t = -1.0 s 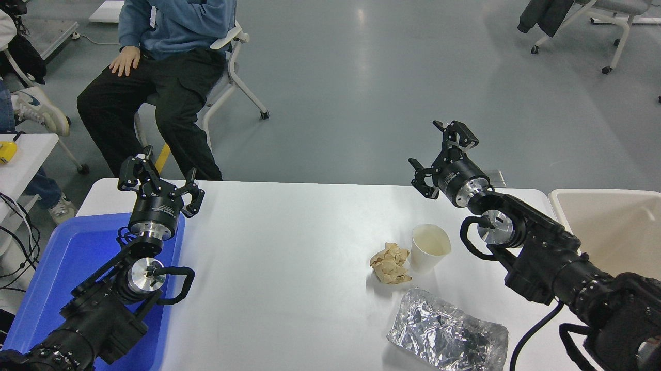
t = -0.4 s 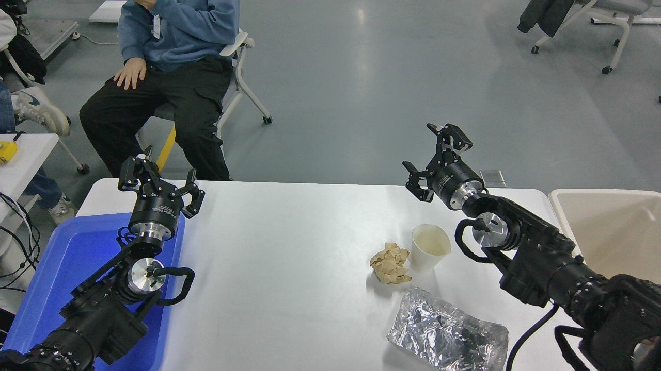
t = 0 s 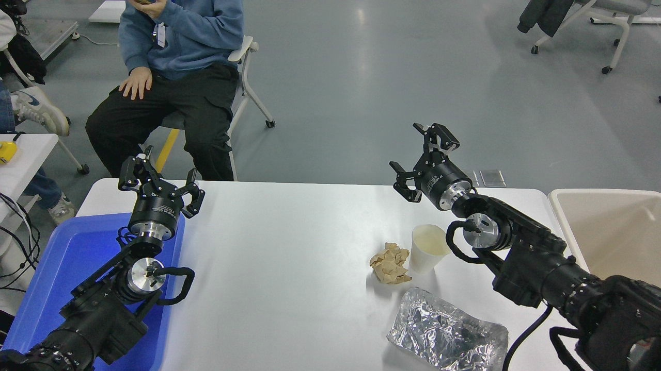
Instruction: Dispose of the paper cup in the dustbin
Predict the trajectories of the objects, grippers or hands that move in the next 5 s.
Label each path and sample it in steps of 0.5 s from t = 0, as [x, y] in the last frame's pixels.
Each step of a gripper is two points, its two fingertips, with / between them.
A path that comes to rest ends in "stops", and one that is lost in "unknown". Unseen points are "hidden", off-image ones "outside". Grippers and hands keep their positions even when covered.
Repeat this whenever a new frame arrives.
white paper cup: [430, 247] [430, 247] [430, 247] [430, 247] [430, 247] [430, 247] [431, 246] [433, 252] [426, 249] [421, 226] [439, 178]
right gripper: [415, 125]/[391, 163] [400, 116]/[381, 158] [394, 126]/[398, 166] [396, 179]/[405, 182] [421, 217]/[428, 225] [432, 232]/[439, 240] [436, 246]/[442, 255] [442, 250]/[446, 257] [441, 246]/[445, 251] [437, 227]/[441, 230] [454, 184]/[457, 187]

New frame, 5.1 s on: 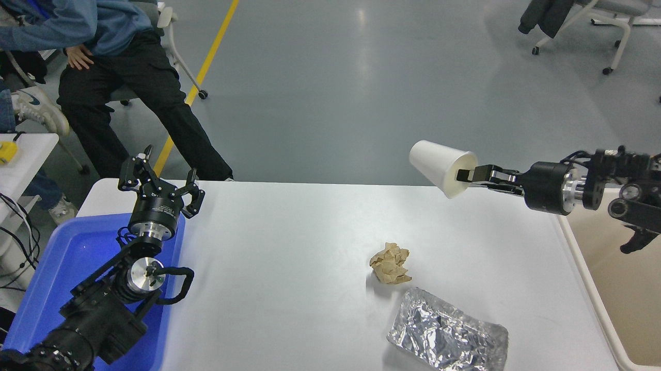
white paper cup: [443, 168] [556, 92] [640, 62] hidden [653, 248] [649, 249] hidden hidden hidden hidden hidden
right gripper: [459, 174]/[462, 177] [566, 106]/[568, 109] [647, 81]/[650, 85] outside [656, 261]/[659, 264] [647, 262]/[659, 255] [641, 276]/[660, 249] [641, 223]/[638, 243] [596, 141]/[572, 183] [515, 113]/[496, 157] [464, 112]/[449, 156]

